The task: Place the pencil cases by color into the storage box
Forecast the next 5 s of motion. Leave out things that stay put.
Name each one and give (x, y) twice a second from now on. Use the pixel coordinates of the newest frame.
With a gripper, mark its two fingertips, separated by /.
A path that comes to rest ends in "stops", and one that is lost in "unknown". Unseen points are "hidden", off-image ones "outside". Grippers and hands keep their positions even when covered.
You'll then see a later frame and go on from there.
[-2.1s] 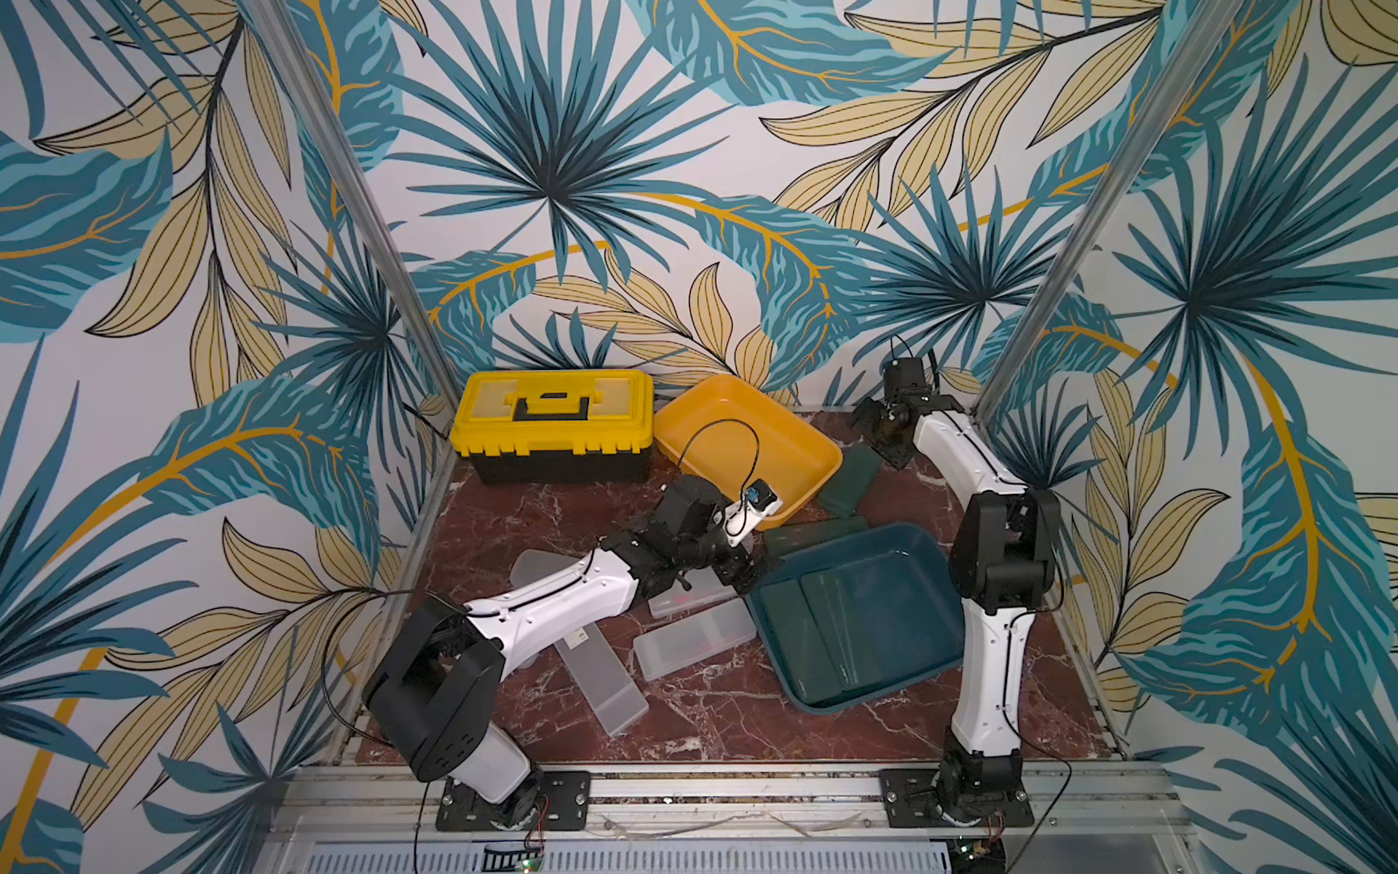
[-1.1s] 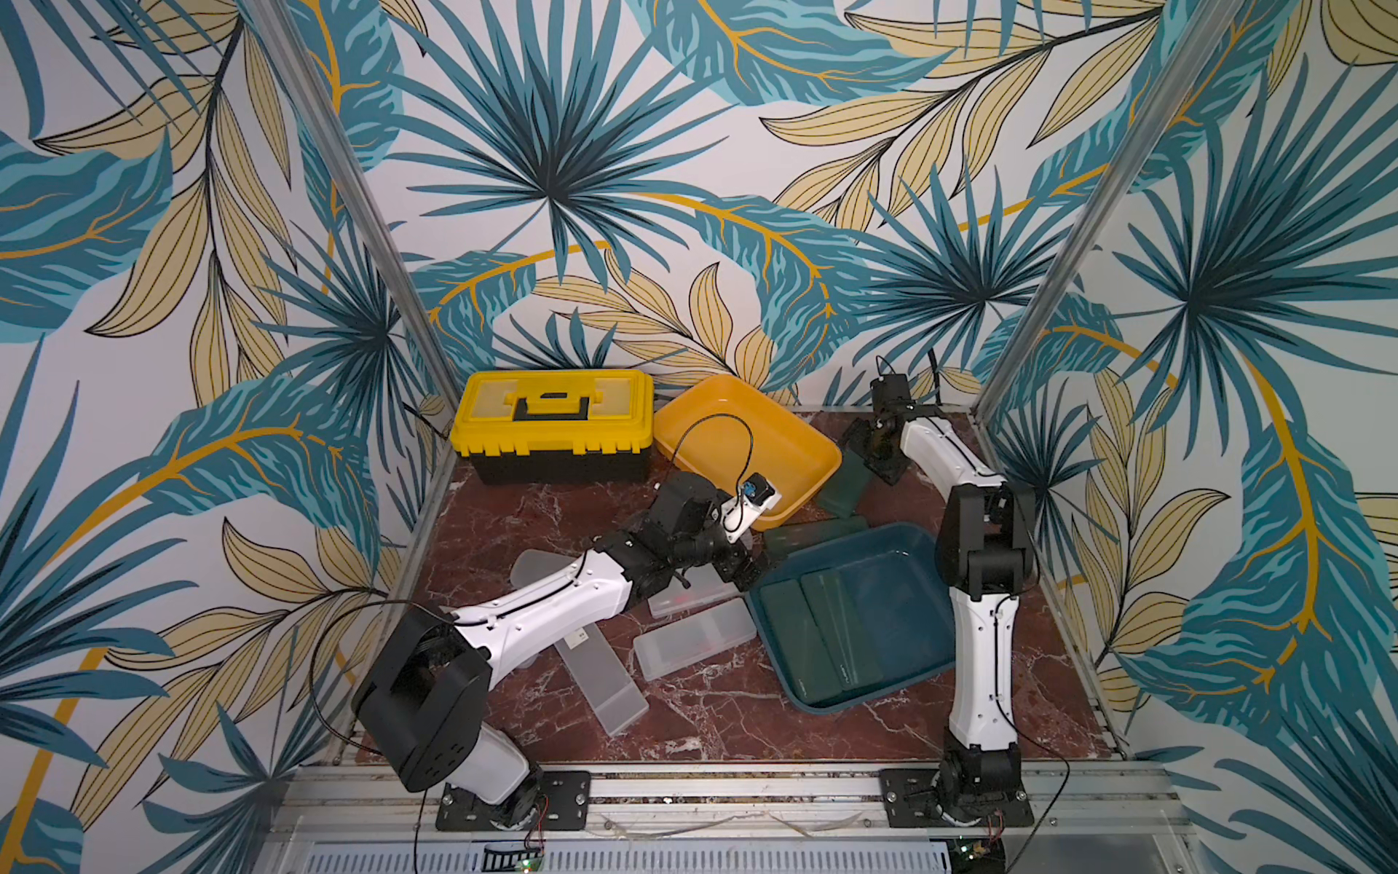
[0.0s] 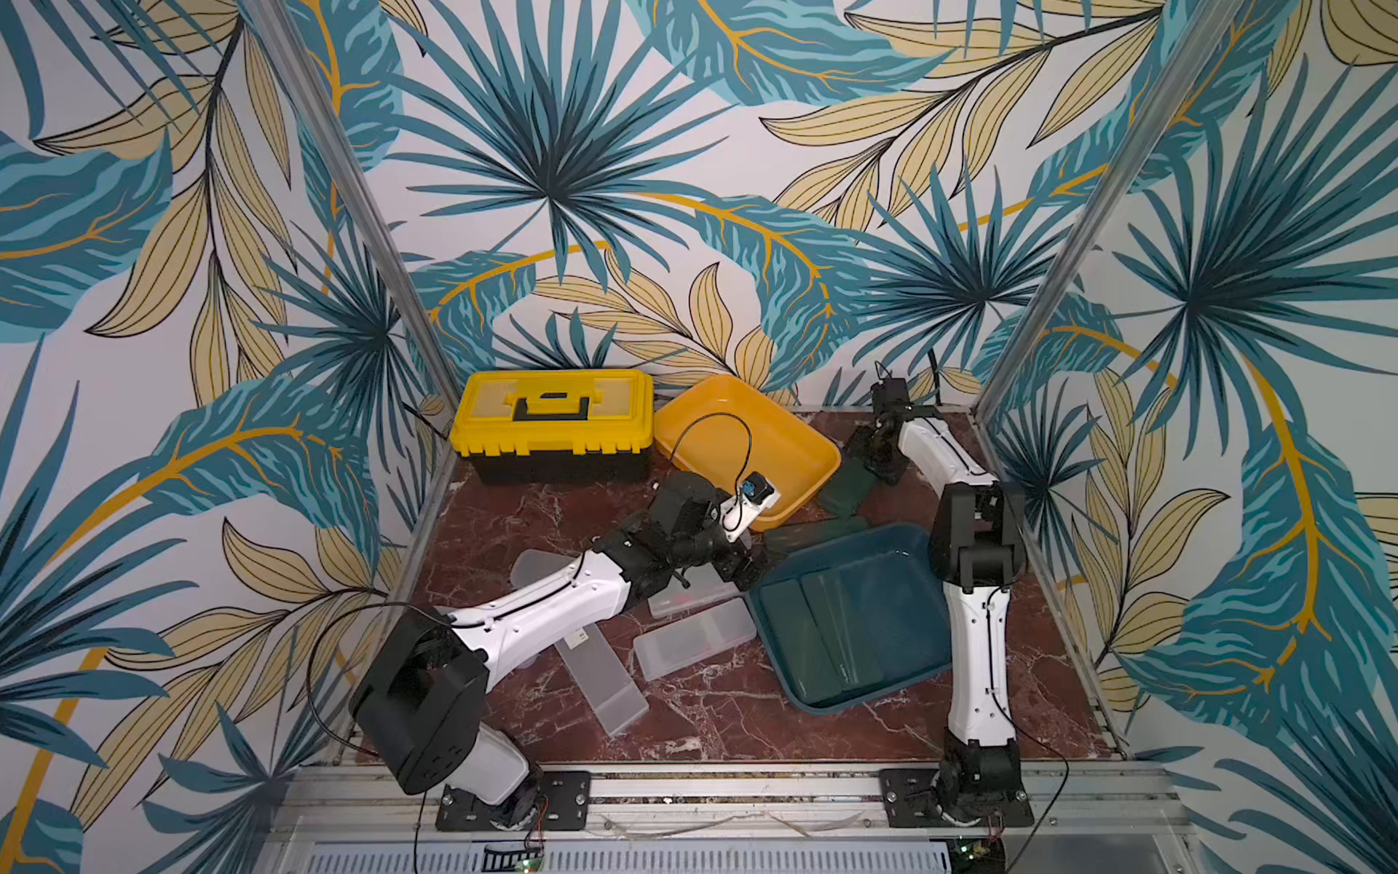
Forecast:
dark green pencil case: (854, 472) (860, 466) (865, 461) (877, 470) (891, 506) (898, 552) (898, 569) (896, 582) (893, 592) (887, 599) (882, 605)
robot's left gripper: (752, 512)/(784, 556) (751, 512)/(784, 556) (750, 512)/(783, 554) (749, 513)/(784, 553) (753, 518)/(788, 557) (736, 520)/(781, 552) (716, 527)/(769, 551) (714, 532)/(766, 557) (725, 536)/(774, 567) (727, 548)/(774, 580) (731, 554)/(778, 586)
robot's right gripper: (850, 456)/(880, 474) (851, 457)/(879, 474) (867, 423)/(894, 442) (877, 420)/(907, 439) (879, 466)/(914, 480) (878, 507)/(915, 515) (875, 533)/(913, 537) (871, 549)/(909, 548) (855, 559)/(892, 553) (854, 566)/(890, 558) (850, 571)/(886, 563)

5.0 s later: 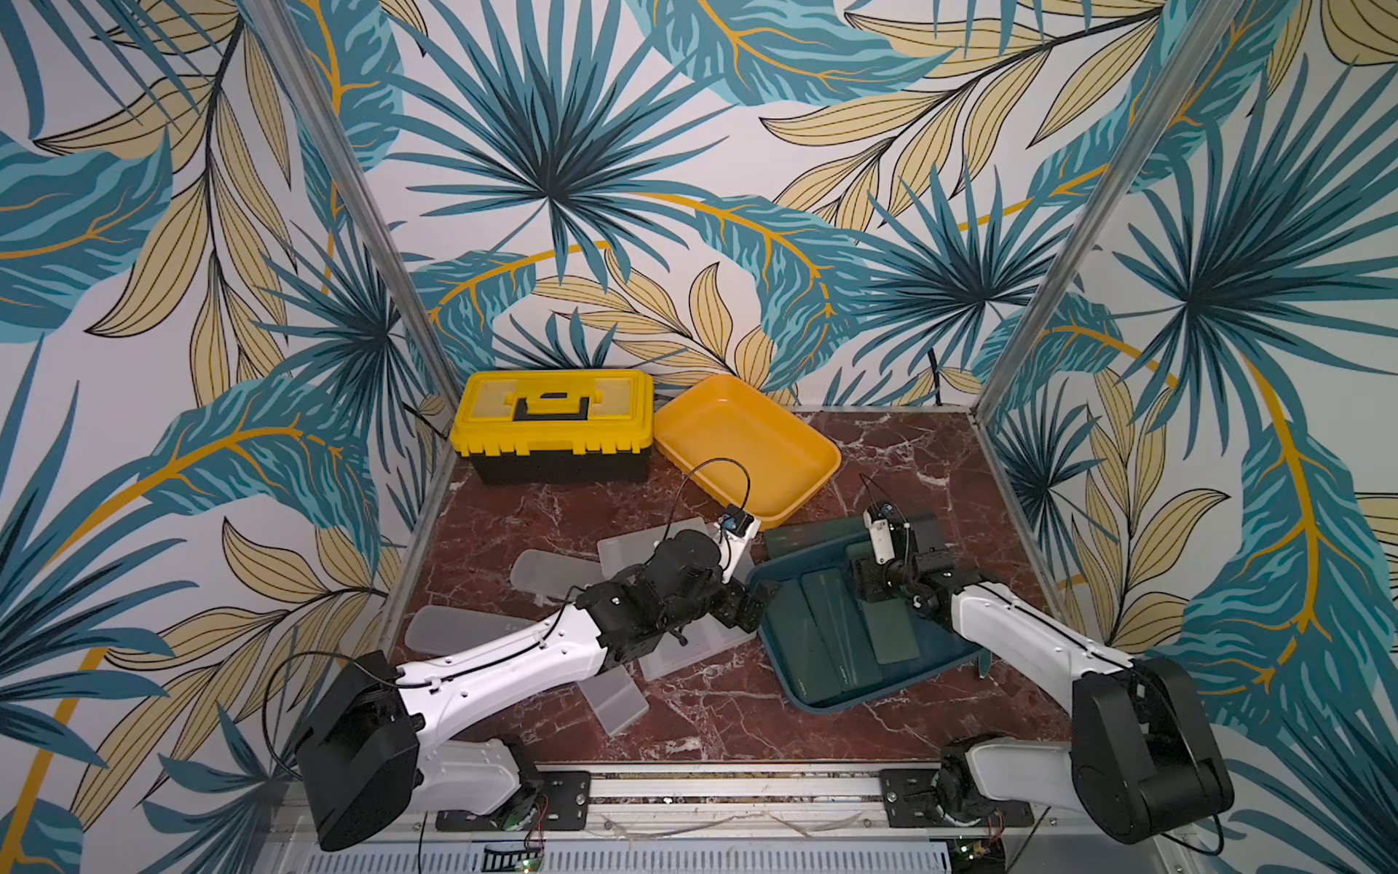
dark green pencil case: (882, 605) (887, 616) (887, 616) (887, 616) (888, 614) (889, 609) (890, 607) (893, 607) (901, 603) (909, 598) (915, 595)
dark green pencil case: (797, 640) (797, 640) (797, 640) (797, 640) (803, 638) (808, 634) (809, 634) (813, 634) (829, 640) (845, 646) (859, 651)
dark green pencil case: (841, 629) (841, 629) (841, 629) (841, 629) (846, 627) (850, 623) (851, 622) (854, 621) (866, 621) (878, 622) (887, 623)
teal storage box: (867, 614) (867, 614) (867, 614) (867, 614) (872, 611) (877, 607) (879, 607) (880, 607) (887, 607) stops
robot's left gripper: (731, 554)/(778, 586) (731, 554)/(778, 586) (729, 553)/(776, 585) (723, 563)/(771, 592) (726, 562)/(772, 589) (723, 554)/(770, 579) (748, 556)/(791, 582) (756, 573)/(796, 598) (772, 584)/(811, 612) (787, 592)/(825, 622) (790, 550)/(830, 584)
robot's right gripper: (850, 571)/(886, 563) (845, 574)/(884, 565) (852, 538)/(899, 534) (871, 522)/(915, 542) (880, 516)/(918, 543) (857, 460)/(891, 479) (878, 487)/(915, 509) (863, 509)/(896, 535) (857, 490)/(889, 514) (855, 481)/(888, 502) (869, 468)/(906, 488)

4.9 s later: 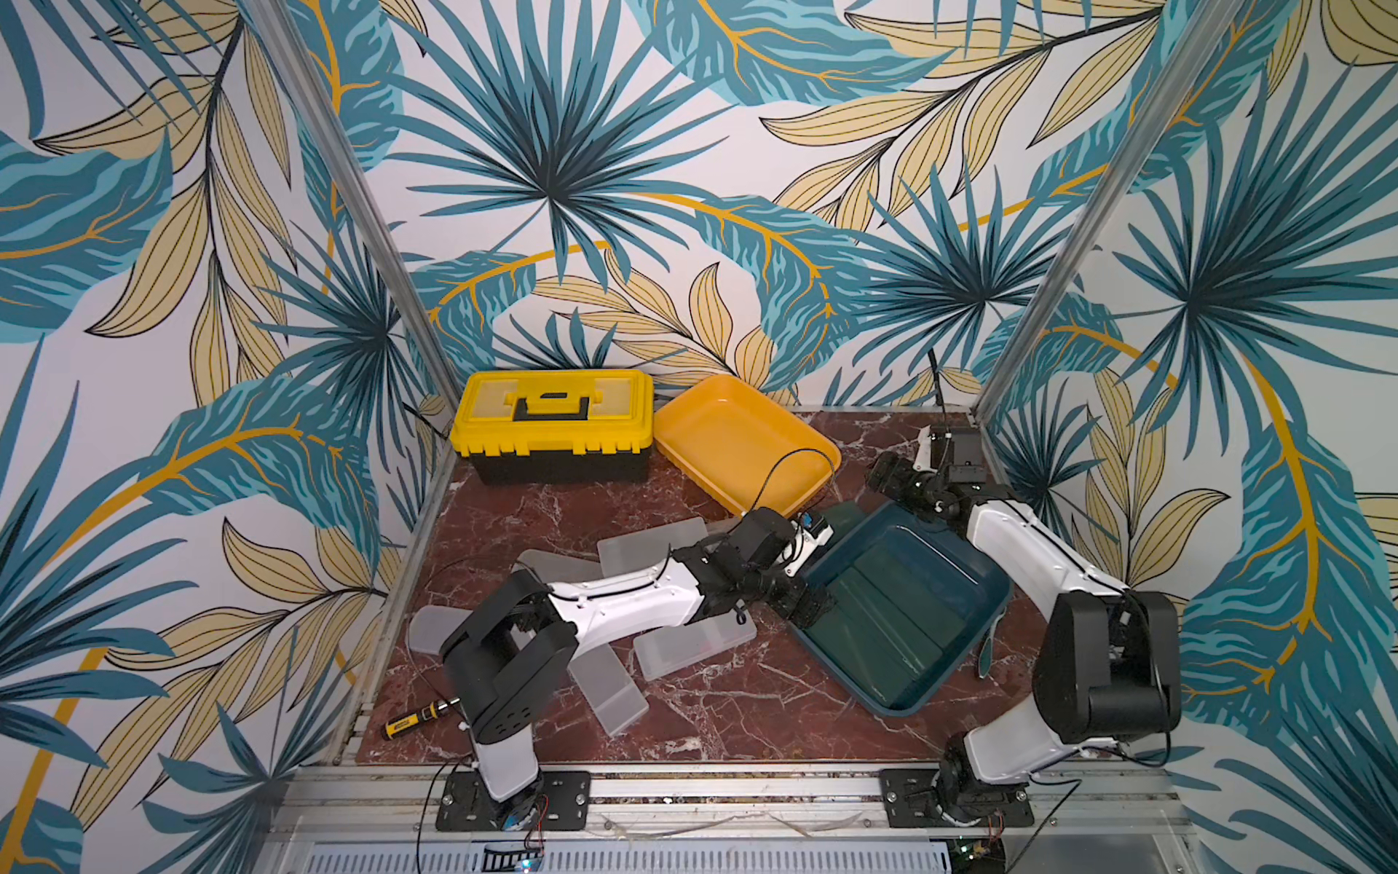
robot's left gripper: (795, 567)/(833, 600) (757, 524)/(799, 555) (751, 537)/(790, 561) (788, 505)/(825, 529) (805, 487)/(839, 513) (783, 486)/(813, 526) (757, 517)/(786, 556) (755, 533)/(783, 570) (763, 531)/(790, 567) (774, 533)/(795, 559) (771, 521)/(792, 547)
robot's right gripper: (864, 470)/(900, 490) (871, 473)/(907, 492) (860, 481)/(895, 500) (858, 491)/(893, 509) (866, 491)/(902, 507) stops

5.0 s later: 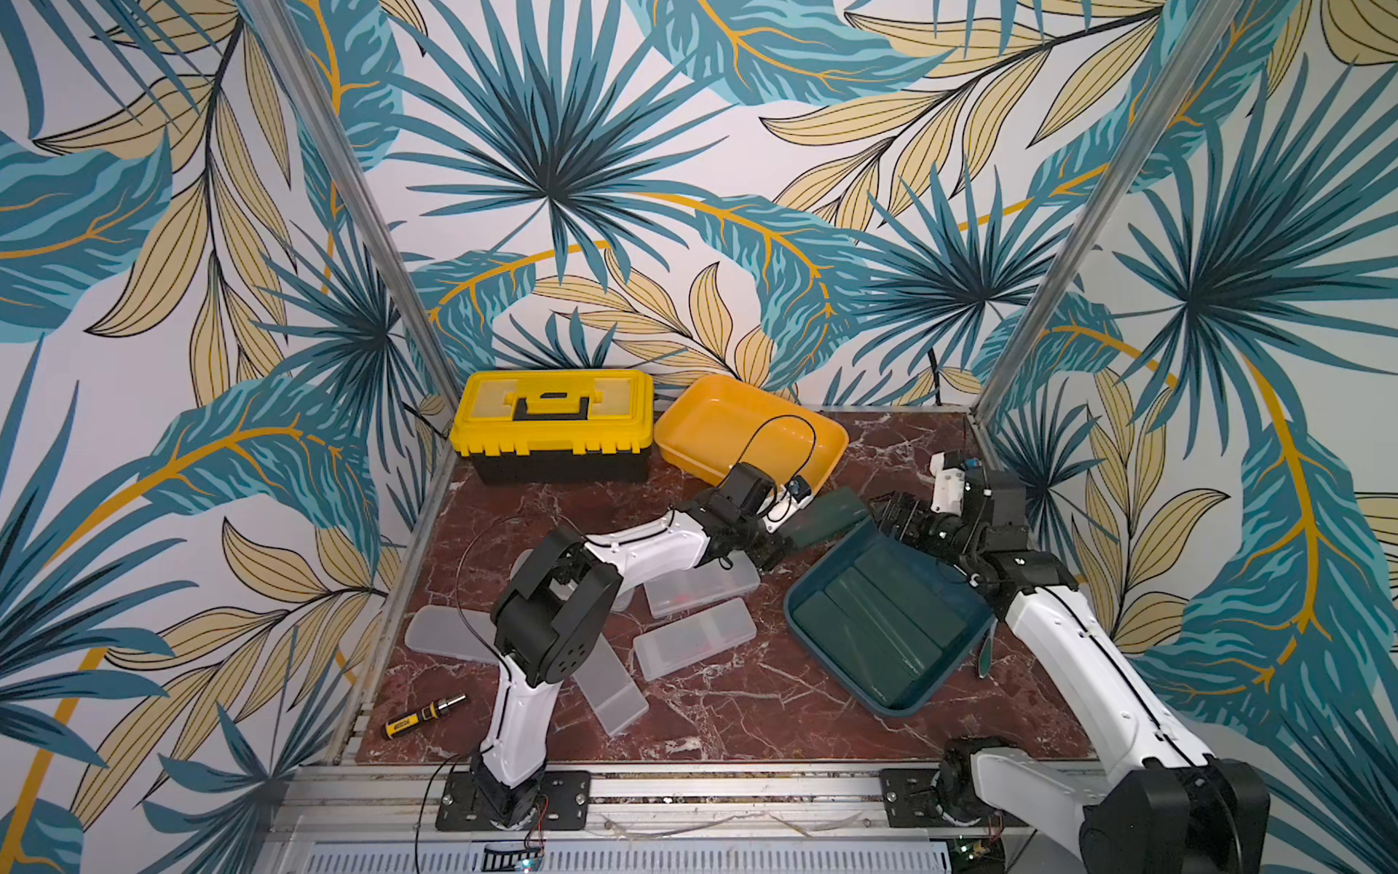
dark green pencil case: (810, 524) (786, 540) (771, 551) (745, 563) (719, 575) (719, 579) stops
robot's left gripper: (771, 521)/(792, 547) (761, 524)/(783, 551) (748, 539)/(771, 565) (715, 555)/(743, 579) (676, 587)/(710, 603) (680, 608)/(717, 620) (681, 623)/(730, 639) (614, 580)/(675, 588) (577, 540)/(640, 543) (586, 533)/(647, 541) (596, 532)/(656, 542)
robot's right gripper: (869, 502)/(905, 516) (868, 504)/(905, 518) (869, 505)/(906, 519) (867, 505)/(903, 519) (860, 508)/(895, 523) (814, 529)/(852, 545) (796, 539)/(840, 556) (736, 543)/(784, 557) (689, 564)/(741, 576) (691, 576)/(742, 589) (693, 578)/(743, 591)

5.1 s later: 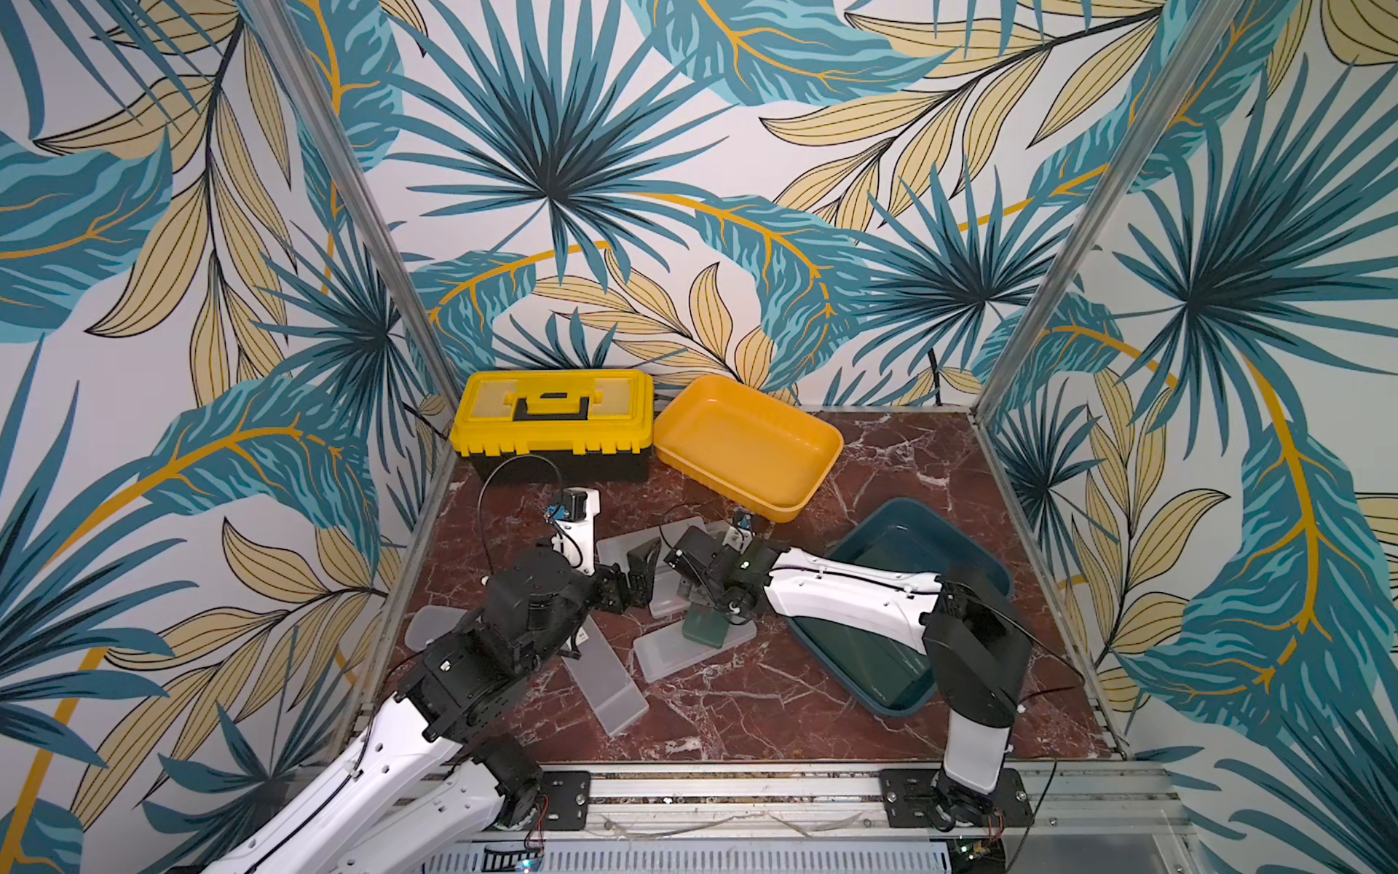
dark green pencil case: (913, 594) (913, 594) (913, 594) (913, 594) (913, 594) (913, 594) (913, 594) (909, 591) (889, 577) (876, 570) (876, 570)
dark green pencil case: (716, 590) (716, 590) (719, 585) (755, 558) (875, 527) (950, 535) (956, 535) (946, 536) (944, 538) (928, 544) (924, 554)
dark green pencil case: (859, 651) (859, 651) (859, 651) (859, 651) (859, 651) (859, 651) (859, 651) (850, 643) (808, 605) (793, 583) (793, 583)
dark green pencil case: (885, 623) (885, 623) (885, 623) (885, 623) (885, 623) (885, 623) (885, 623) (878, 618) (847, 592) (834, 577) (834, 577)
teal storage box: (896, 605) (896, 605) (896, 605) (896, 605) (896, 605) (896, 605) (898, 605) (894, 601) (874, 581) (863, 568) (863, 568)
robot's left gripper: (597, 532)/(657, 542) (603, 532)/(661, 543) (602, 532)/(660, 544) (611, 535)/(669, 547) (668, 544)/(721, 560) (739, 560)/(787, 584) (754, 576)/(799, 602) (751, 554)/(795, 584) (727, 514)/(769, 543) (715, 495)/(756, 520) (719, 477)/(765, 499)
robot's right gripper: (694, 579)/(742, 592) (695, 584)/(740, 596) (699, 587)/(736, 598) (714, 546)/(753, 558) (867, 523)/(906, 545) (933, 529)/(973, 555) (934, 523)/(973, 548) (927, 521)/(966, 545) (924, 525)/(963, 548) (906, 538)/(947, 552) (895, 543)/(939, 547)

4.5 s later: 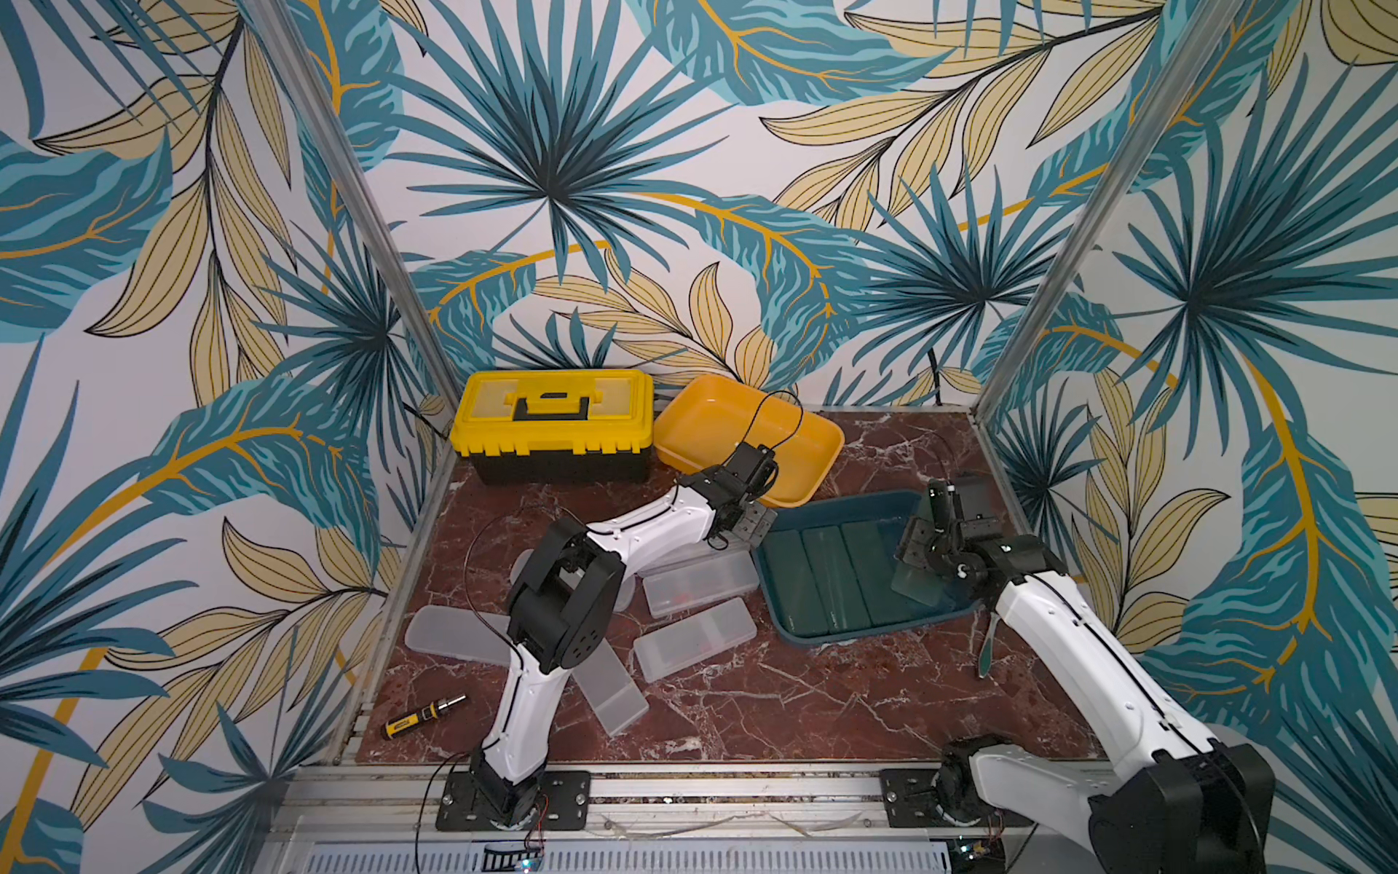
dark green pencil case: (876, 570) (876, 570) (876, 570) (876, 570) (876, 570) (876, 570) (878, 569) (888, 554) (900, 536) stops
dark green pencil case: (928, 544) (924, 554) (920, 562) (920, 562) (920, 562) (920, 562) (921, 560) (924, 539) (929, 515) stops
dark green pencil case: (793, 583) (793, 583) (793, 583) (793, 583) (793, 583) (793, 583) (796, 582) (818, 578) (846, 576) stops
dark green pencil case: (834, 577) (834, 577) (834, 577) (834, 577) (834, 577) (834, 577) (836, 576) (852, 566) (873, 556) stops
teal storage box: (863, 568) (863, 568) (863, 568) (863, 568) (863, 568) (863, 568) (865, 567) (877, 553) (892, 538) stops
robot's left gripper: (715, 495)/(756, 520) (719, 477)/(765, 499) (725, 466)/(774, 487) (730, 473)/(778, 494) (719, 495)/(766, 513) (721, 514)/(768, 532) (733, 548)/(777, 567) (762, 567)/(805, 590) (810, 580)/(849, 609) (814, 583)/(854, 618) (757, 594)/(801, 626)
robot's right gripper: (906, 538)/(947, 552) (895, 543)/(939, 547) (887, 538)/(931, 537) (889, 538)/(933, 537) (881, 535)/(925, 539) (887, 506)/(925, 528) (879, 480)/(911, 504) (874, 456)/(904, 478) (865, 423)/(892, 443) (918, 438)/(957, 462) (930, 556)/(967, 583)

